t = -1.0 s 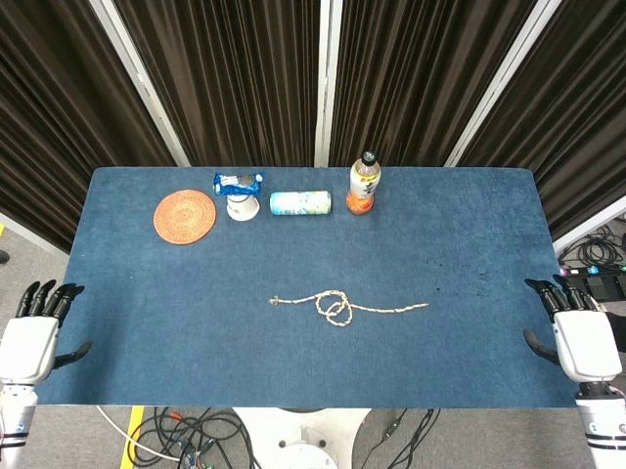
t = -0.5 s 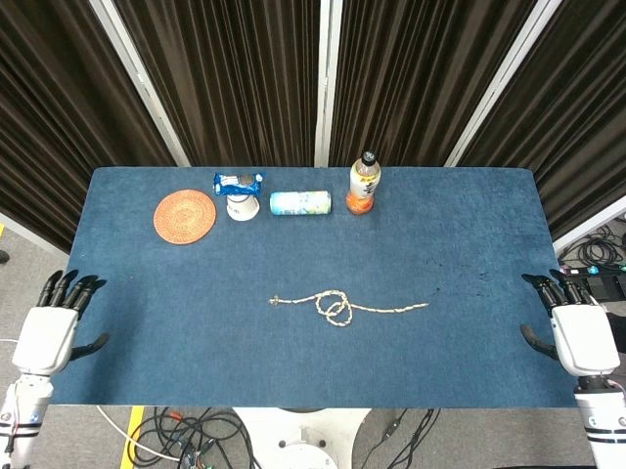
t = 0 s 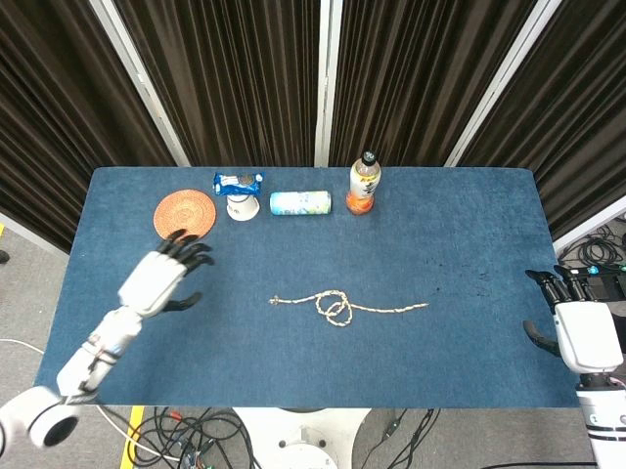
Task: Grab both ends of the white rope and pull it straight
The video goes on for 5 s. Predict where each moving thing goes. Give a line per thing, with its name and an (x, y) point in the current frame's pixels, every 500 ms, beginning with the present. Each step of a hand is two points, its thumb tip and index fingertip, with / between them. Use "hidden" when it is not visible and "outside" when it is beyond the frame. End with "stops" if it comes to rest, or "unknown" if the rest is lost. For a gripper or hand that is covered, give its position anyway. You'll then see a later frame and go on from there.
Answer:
left robot hand: (201, 294)/(213, 263) (279, 296)/(291, 279) (283, 302)/(295, 286) (287, 304)/(296, 290) (289, 304)/(297, 292) (288, 302)/(295, 292) (273, 300)/(281, 288) (271, 300)/(279, 289) (272, 301)/(280, 290) (271, 301)/(279, 290) (240, 290)/(247, 279)
right robot hand: (525, 322)/(526, 272) (521, 322)/(522, 272) (520, 324)/(521, 275) (522, 325)/(523, 277) (524, 325)/(525, 276) (520, 324)/(520, 278) (451, 317)/(441, 291) (414, 309)/(404, 296) (408, 312)/(401, 304) (405, 311)/(400, 304) (427, 297)/(422, 290)

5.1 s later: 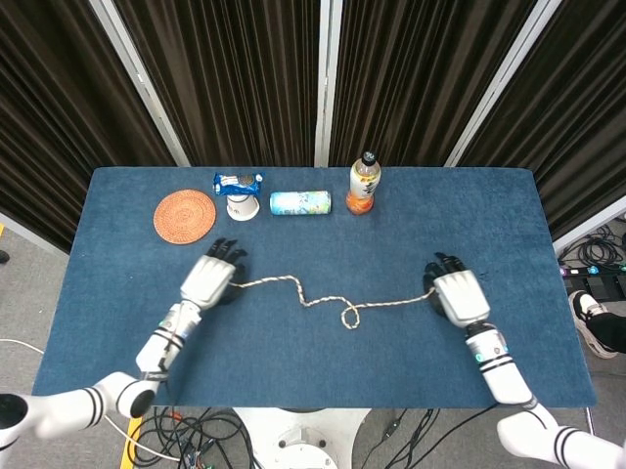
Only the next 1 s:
white rope: (333, 300) (324, 295) (317, 297)
left robot hand: (232, 287)/(239, 277) (179, 281)/(186, 272) (169, 285)/(175, 276)
right robot hand: (432, 294)/(427, 286) (463, 294)/(459, 286) (463, 302)/(459, 294)

